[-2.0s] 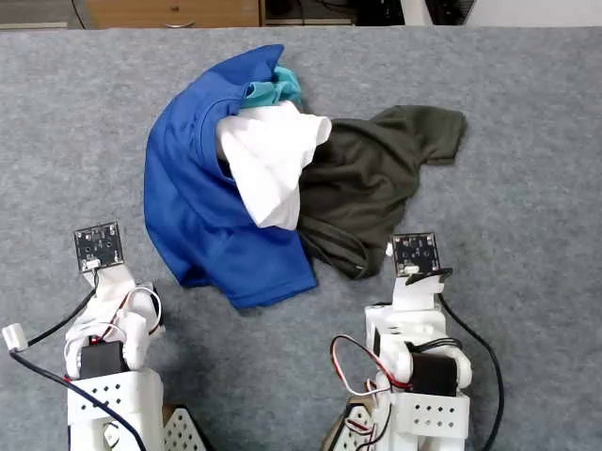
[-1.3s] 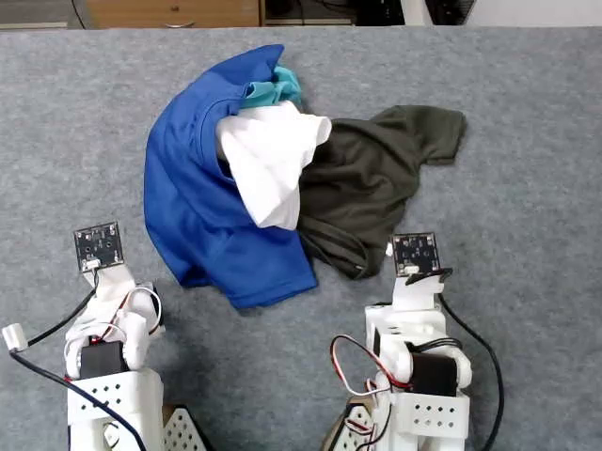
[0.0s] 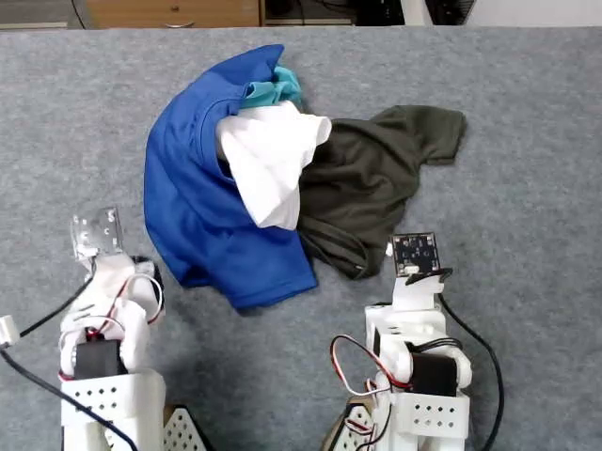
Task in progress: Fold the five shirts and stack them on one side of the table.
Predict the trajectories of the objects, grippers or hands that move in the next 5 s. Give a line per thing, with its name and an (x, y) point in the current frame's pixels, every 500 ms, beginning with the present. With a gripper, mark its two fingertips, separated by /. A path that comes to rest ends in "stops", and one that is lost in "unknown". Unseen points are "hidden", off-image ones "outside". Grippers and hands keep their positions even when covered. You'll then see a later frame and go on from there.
blue shirt: (218, 184) (218, 184) (214, 181) (205, 171) (189, 152) (274, 152) (417, 190) (428, 222) (426, 226) stops
white shirt: (270, 158) (270, 158) (268, 163) (272, 163) (277, 169) (268, 174) (258, 169) (256, 168) (256, 165) (256, 162) (341, 126)
turquoise shirt: (233, 150) (233, 150) (231, 150) (227, 148) (202, 164) (172, 187) (169, 179) (168, 178) (163, 176) (159, 174) (161, 182)
red shirt: hidden hidden hidden hidden (208, 195) (269, 204) (362, 228) (364, 241) (367, 243) (371, 246) (372, 246)
left gripper: (115, 261)/(132, 259) (143, 214)/(188, 214) (177, 195)/(188, 195) (155, 162)/(164, 162) (135, 104)/(145, 103) (244, 61)/(255, 61) (438, 102)/(453, 112) (447, 166)/(469, 180) (354, 152)/(370, 161) (261, 139)/(272, 141) (321, 61)/(330, 65)

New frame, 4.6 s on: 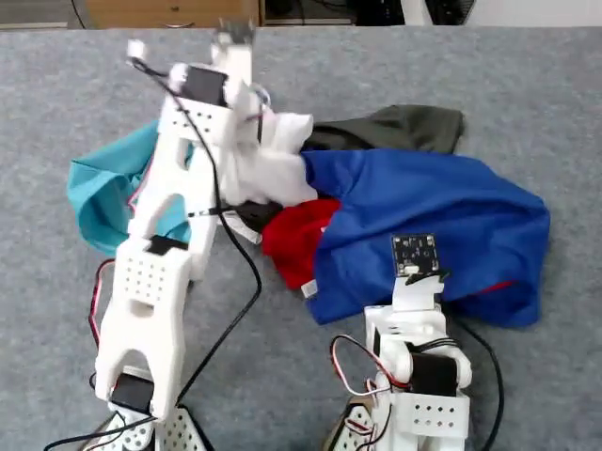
blue shirt: (425, 230) (425, 230) (425, 230) (425, 230) (425, 230) (420, 229) (415, 228) (343, 218) (198, 173) (192, 179) (194, 176)
white shirt: (256, 162) (362, 117) (489, 179) (494, 235) (491, 240) (490, 239) (489, 239) (414, 241) (334, 255) (318, 261) (318, 261)
dark olive shirt: (353, 180) (356, 177) (356, 173) (356, 173) (356, 173) (357, 172) (359, 171) (351, 167) (329, 157) (325, 155) (325, 155)
red shirt: (372, 246) (372, 246) (372, 246) (372, 246) (372, 246) (367, 245) (363, 244) (353, 224) (361, 194) (362, 188) (362, 188)
left gripper: (243, 136)/(252, 137) (340, 42)/(350, 47) (576, 143)/(583, 150) (527, 202)/(557, 222) (315, 141)/(354, 150) (302, 167)/(327, 173) (289, 194)/(301, 196) (223, 183)/(232, 185) (39, 113)/(47, 111) (94, 72)/(130, 64) (249, 130)/(289, 118)

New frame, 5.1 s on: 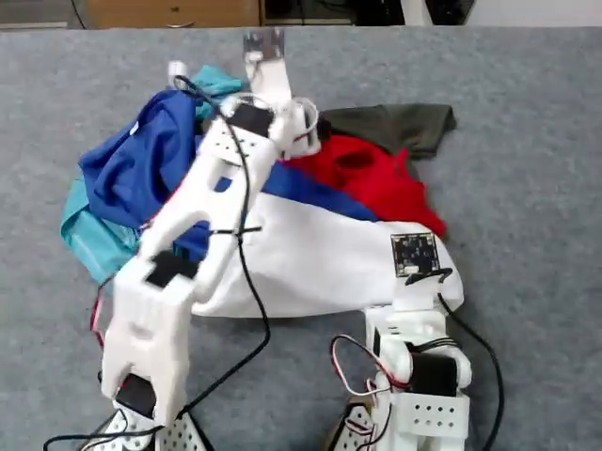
blue shirt: (193, 174) (193, 176) (190, 187) (181, 193) (181, 197) (181, 199) (179, 199) (177, 195) (154, 197) (125, 201) (107, 204)
white shirt: (318, 261) (316, 262) (306, 267) stops
dark olive shirt: (325, 155) (321, 154) (306, 150) (306, 150) (306, 150) (306, 150) (306, 150) (306, 150) (295, 150) (281, 150) (272, 150)
red shirt: (362, 188) (345, 178) (255, 141) (164, 123) (159, 129) (155, 133) (155, 133) (155, 133) (146, 137) (134, 143) (118, 148)
left gripper: (282, 146)/(322, 133) (253, 147)/(262, 146) (116, 98)/(126, 96) (27, 95)/(38, 92) (118, 139)/(136, 136) (185, 174)/(209, 172) (152, 172)/(175, 168) (168, 118)/(205, 112) (127, 118)/(159, 111) (68, 133)/(89, 127) (59, 143)/(75, 138)

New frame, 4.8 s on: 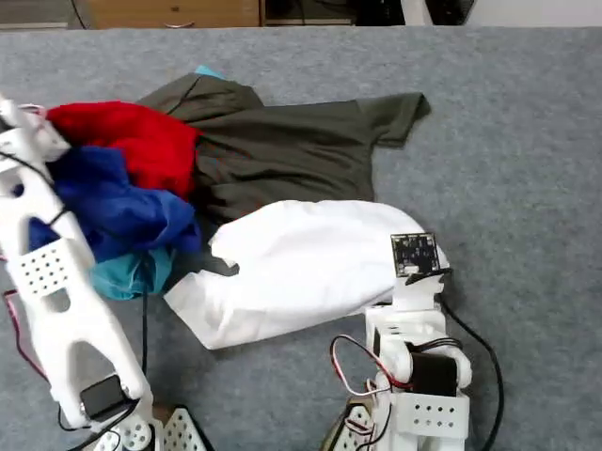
blue shirt: (108, 203) (106, 205) (103, 207) (83, 216) (55, 214) (52, 224) (45, 230) (45, 230) (47, 233) stops
dark olive shirt: (273, 150) (272, 150) (271, 150) (265, 148) (262, 147) (262, 147) (262, 147) (263, 148) (113, 152) (80, 169) (78, 170)
turquoise shirt: (158, 188) (158, 188) (158, 188) (158, 190) (152, 194) (156, 194) (156, 194) (156, 194) (154, 177) (152, 169) (152, 169)
red shirt: (127, 146) (106, 152) (85, 158) (80, 158) (24, 179) (47, 193) (55, 188) (55, 188) (47, 202) (45, 207) (45, 207)
left gripper: (33, 143)/(47, 137) (99, 143)/(118, 138) (165, 143)/(188, 139) (115, 186)/(124, 183) (0, 199)/(8, 194) (75, 158)/(113, 147) (169, 177)/(198, 167) (192, 148)/(201, 147) (0, 150)/(6, 145) outside (80, 180)/(108, 167)

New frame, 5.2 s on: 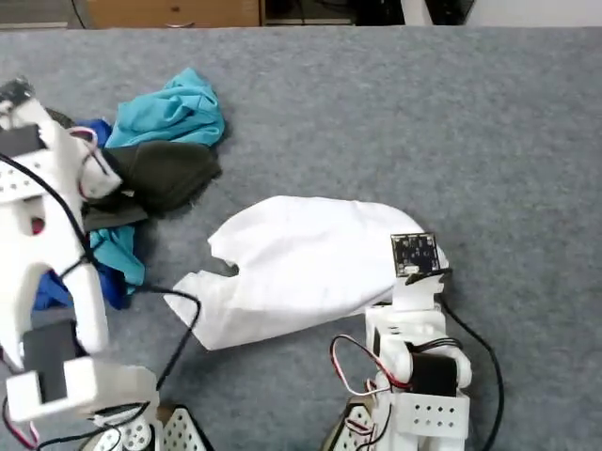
left gripper: (80, 180)/(108, 167) (143, 193)/(171, 183) (184, 230)/(221, 226) (209, 256)/(246, 255) (241, 280)/(273, 282) (261, 279)/(279, 282) (278, 251)/(288, 254) (268, 240)/(277, 243) (256, 243)/(266, 245) stops

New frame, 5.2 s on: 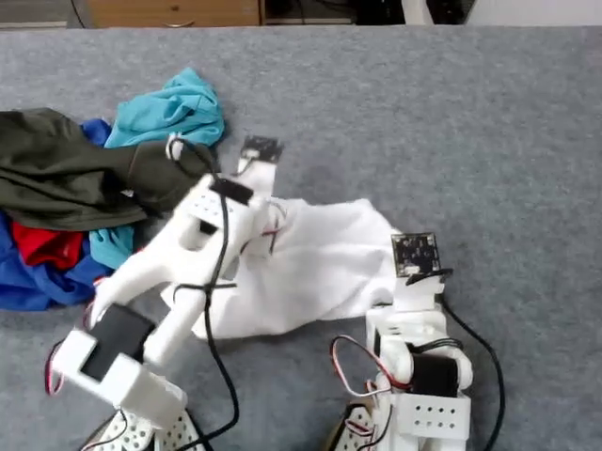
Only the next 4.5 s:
white shirt: (292, 267) (290, 253) (290, 253) (290, 253) (287, 243) (284, 241) (281, 241) (281, 244) (286, 257) (281, 264)
left gripper: (258, 244)/(267, 246) (246, 207)/(256, 209) (246, 207)/(256, 209) (246, 207)/(256, 209) (239, 182)/(248, 184) (234, 171)/(244, 173) (231, 164)/(240, 166) (231, 165)/(246, 169) (248, 202)/(278, 211) (253, 237)/(267, 241)

